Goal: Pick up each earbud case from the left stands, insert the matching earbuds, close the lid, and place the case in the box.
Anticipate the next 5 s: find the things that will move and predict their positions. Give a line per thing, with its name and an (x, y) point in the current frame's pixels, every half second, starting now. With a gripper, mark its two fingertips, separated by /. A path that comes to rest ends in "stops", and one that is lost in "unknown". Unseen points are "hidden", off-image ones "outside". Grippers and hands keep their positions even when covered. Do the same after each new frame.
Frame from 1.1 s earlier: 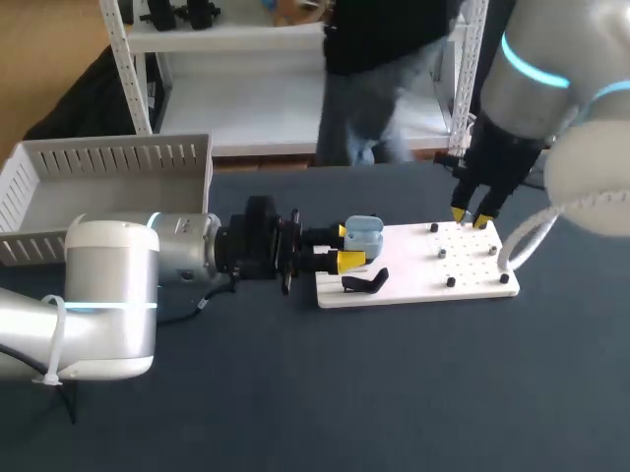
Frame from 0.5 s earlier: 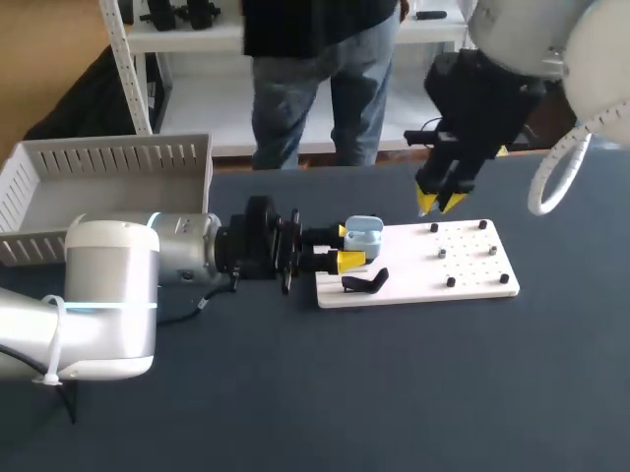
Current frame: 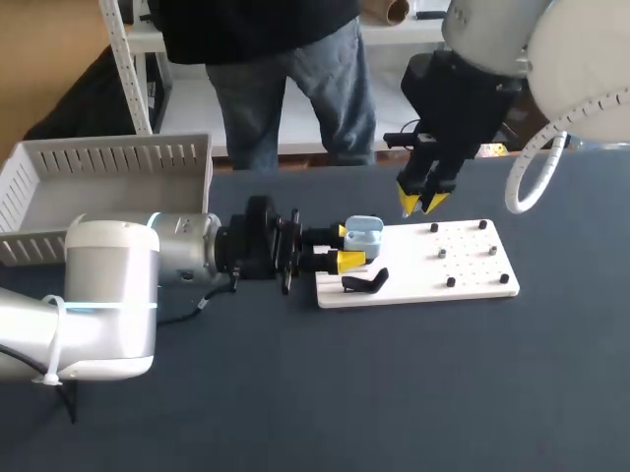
light blue earbud: (412, 210) (379, 218) (370, 222) (361, 225) (355, 228) (354, 230) (356, 229) (357, 228) (357, 229) stops
robot's right gripper: (411, 209)/(423, 208) (375, 216)/(386, 213) (360, 218)/(371, 216) (351, 222)/(363, 220) (350, 226)/(361, 225) (349, 228)/(360, 226) stops

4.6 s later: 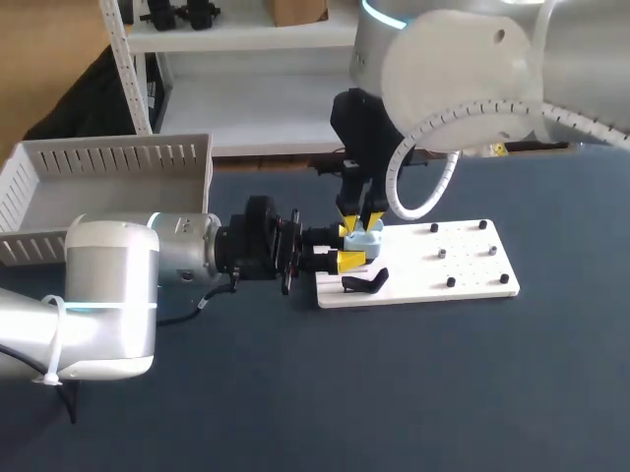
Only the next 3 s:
robot's right gripper: (353, 229)/(364, 227) (354, 231)/(365, 230) (349, 231)/(371, 228) (364, 180)/(407, 183) (380, 188)/(439, 196) (378, 208)/(437, 213) (379, 220)/(440, 225)

